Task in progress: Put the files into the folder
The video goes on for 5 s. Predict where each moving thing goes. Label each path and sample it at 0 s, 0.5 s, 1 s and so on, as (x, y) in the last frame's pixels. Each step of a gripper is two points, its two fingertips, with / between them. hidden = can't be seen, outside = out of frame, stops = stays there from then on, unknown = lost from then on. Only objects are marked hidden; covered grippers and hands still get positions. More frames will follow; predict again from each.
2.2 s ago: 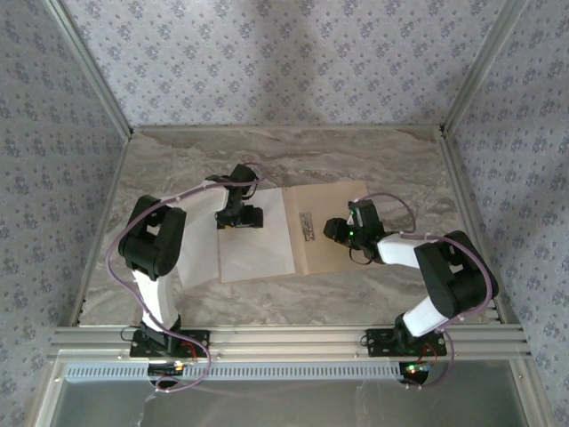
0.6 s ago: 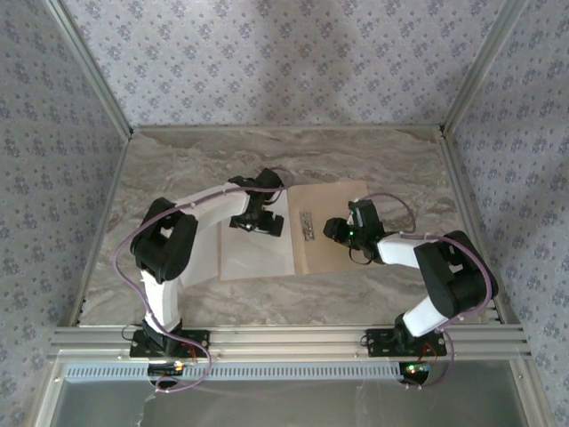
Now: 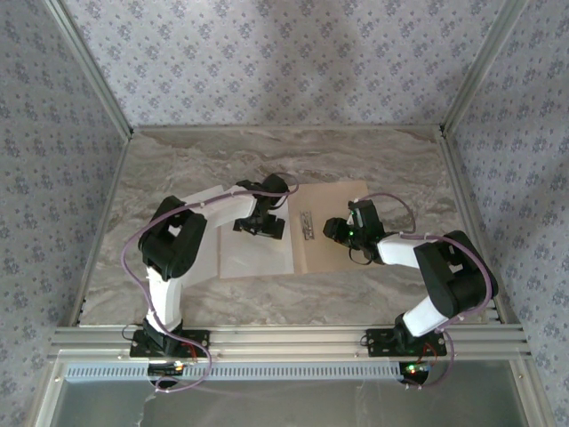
robot's left gripper: (245, 230)/(273, 235) (243, 229)/(271, 234) (242, 228)/(270, 234) (258, 218)/(286, 222) (269, 230)/(291, 233) (291, 240)/(306, 243) (299, 244)/(308, 245) (300, 244)/(306, 245) (297, 242)/(303, 243) stops
robot's right gripper: (326, 228)/(336, 232) (326, 228)/(336, 232) (326, 228)/(336, 232) (323, 233)/(333, 237) (325, 236)/(335, 242) (337, 234)/(346, 240) (333, 232)/(341, 237) (331, 234)/(339, 238) stops

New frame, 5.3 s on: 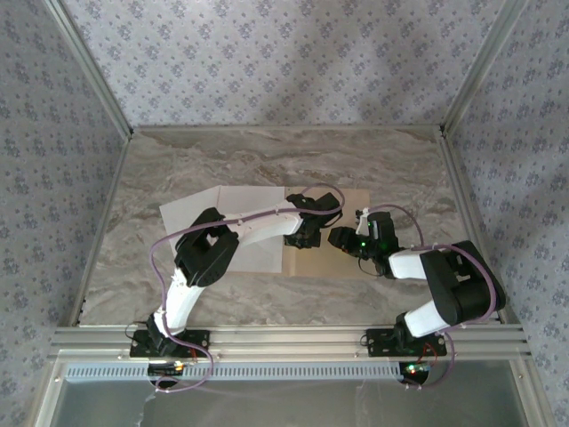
robot's left gripper: (298, 241)/(301, 241) (295, 241)/(301, 242) (295, 241)/(302, 241) (297, 241)/(300, 241) (296, 241)/(300, 242) (297, 242)/(300, 242) (297, 243)/(299, 243) (298, 243)/(300, 243) (295, 236)/(297, 236) (288, 222)/(297, 223) (280, 228)/(287, 228)

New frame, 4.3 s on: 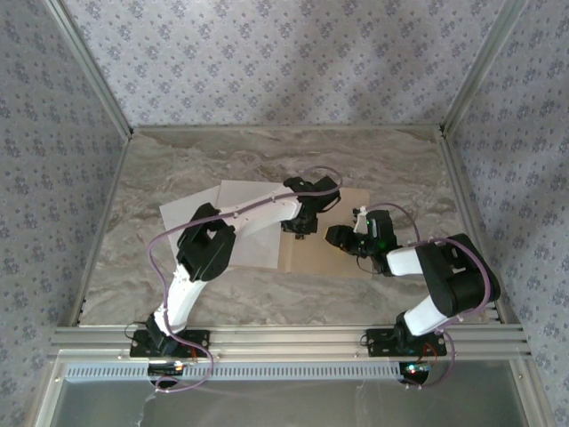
tan folder with metal clip: (289, 228) (289, 228) (292, 229) (303, 230) (320, 233) stops
robot's left gripper: (291, 228)/(299, 229) (285, 224)/(292, 225) (272, 225)/(280, 225) (231, 234)/(241, 231) (200, 258)/(218, 248) (192, 252)/(211, 246) (188, 236)/(206, 233) (194, 229)/(213, 221) (206, 258)/(223, 247) (189, 268)/(208, 258) (164, 255)/(190, 236)
robot's right gripper: (325, 234)/(333, 238) (326, 234)/(333, 238) (329, 232)/(336, 237) (342, 230)/(350, 236) (359, 225)/(366, 232) (351, 215)/(359, 222) (285, 207)/(294, 211) (241, 205)/(251, 208) (240, 202)/(250, 205) (226, 209)/(235, 211) (216, 232)/(226, 231)

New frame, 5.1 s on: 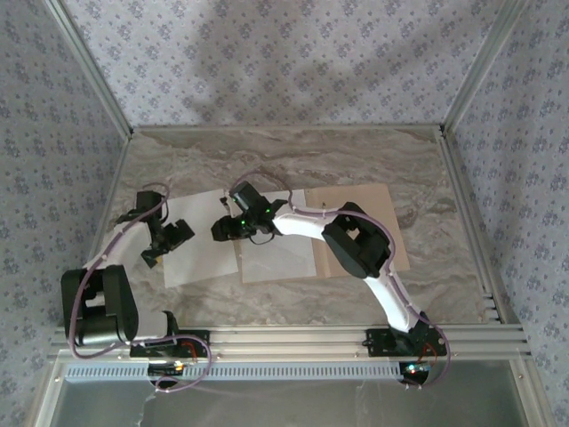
white paper sheet: (196, 238) (196, 238) (197, 236) (198, 235) (199, 234) (200, 232) (201, 230) (201, 230) (201, 230) (202, 229) (204, 220)
robot's left gripper: (161, 257)/(187, 238) (163, 263)/(187, 244) (164, 263)/(188, 244) (169, 261)/(192, 242) (173, 260)/(194, 241) (180, 257)/(196, 240) (184, 255)/(196, 239) (186, 254)/(195, 242) (190, 251)/(196, 243) (194, 247)/(199, 241) (201, 235)/(204, 228)
robot's right gripper: (215, 235)/(225, 234) (216, 237)/(226, 236) (216, 237)/(226, 236) (216, 237)/(226, 236) (215, 237)/(225, 236) (215, 236)/(225, 236) (215, 236)/(224, 236) (215, 236)/(224, 236) (215, 229)/(226, 230) (242, 190)/(250, 197) (281, 195)/(282, 209)

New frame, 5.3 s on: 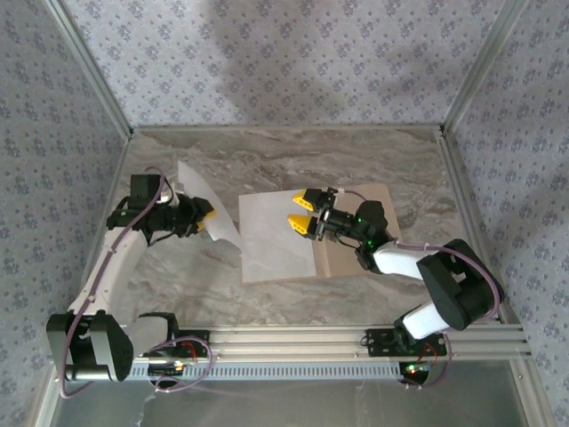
white paper sheet: (205, 208) (236, 193) (262, 185) (277, 177) (289, 175) (298, 171) (296, 183) (289, 194) (285, 194) (288, 194) (298, 195)
robot's left gripper: (212, 218)/(215, 211) (238, 184)/(241, 178) (258, 174)/(261, 169) (276, 162)/(280, 157) (286, 154)/(289, 149) (287, 174)/(290, 169) (275, 178)/(278, 173) (261, 187)/(263, 182) (260, 188)/(262, 182) (262, 189)/(265, 184) (260, 196)/(267, 181)
robot's right gripper: (293, 197)/(289, 216) (305, 194)/(295, 215) (308, 202)/(297, 222) (309, 199)/(297, 218) (316, 195)/(302, 215) (311, 178)/(295, 199) (326, 178)/(308, 198) (326, 181)/(313, 195) (321, 185)/(311, 196) (318, 186)/(310, 196) (314, 191)/(314, 191)

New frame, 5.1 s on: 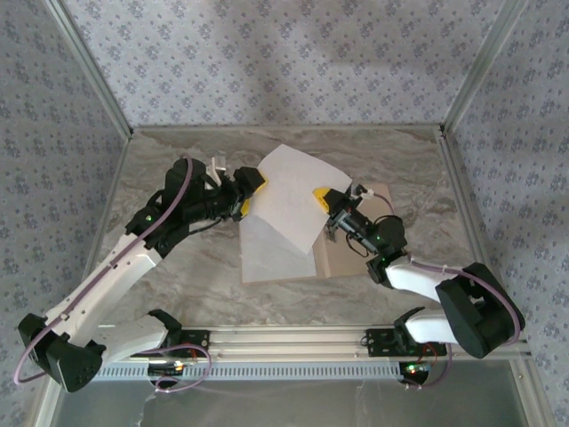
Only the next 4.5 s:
tan folder with metal clip: (320, 233) (320, 233) (320, 233) (306, 238) (292, 243) (284, 246) stops
white paper sheet: (300, 195) (332, 196) (340, 193) (325, 194) (310, 196) (305, 204) (315, 223) (325, 243) stops
robot's left gripper: (257, 198)/(266, 180) (240, 209)/(254, 189) (258, 238)/(275, 223) (254, 264)/(271, 250) (227, 266)/(244, 253) (206, 274)/(224, 259) stops
robot's right gripper: (315, 191)/(315, 191) (338, 181)/(338, 182) (347, 182)/(347, 183) (344, 199)/(344, 199) (330, 198)/(331, 198) (306, 201)/(307, 201) (334, 231)/(334, 231) (344, 235)/(344, 235) (344, 234)/(345, 234) (341, 228)/(342, 228)

